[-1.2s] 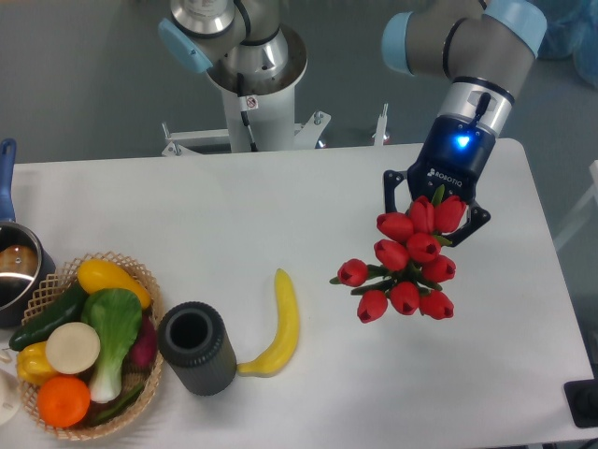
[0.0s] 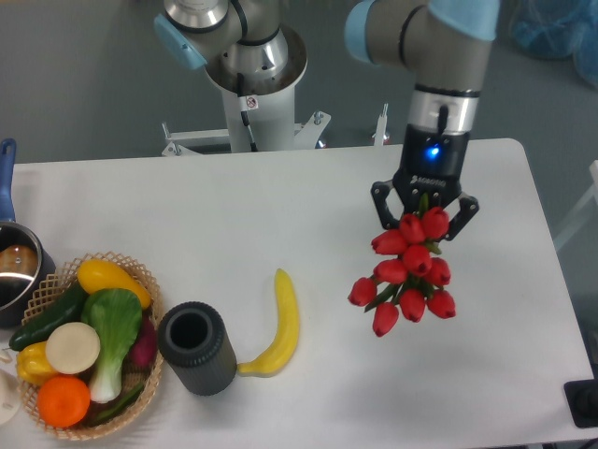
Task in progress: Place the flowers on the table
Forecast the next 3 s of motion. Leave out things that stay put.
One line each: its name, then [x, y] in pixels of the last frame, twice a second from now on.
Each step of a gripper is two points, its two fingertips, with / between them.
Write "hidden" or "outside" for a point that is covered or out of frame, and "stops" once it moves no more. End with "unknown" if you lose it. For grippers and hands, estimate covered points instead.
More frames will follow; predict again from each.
red tulip bouquet: [412, 264] [381, 305] [372, 341] [372, 362] [375, 364] stops
gripper: [427, 260]/[404, 256] [392, 300]/[371, 296] [386, 335]/[366, 330] [384, 360]/[366, 354] [398, 365]/[353, 349] [416, 350]/[361, 334] [437, 269]/[378, 258]

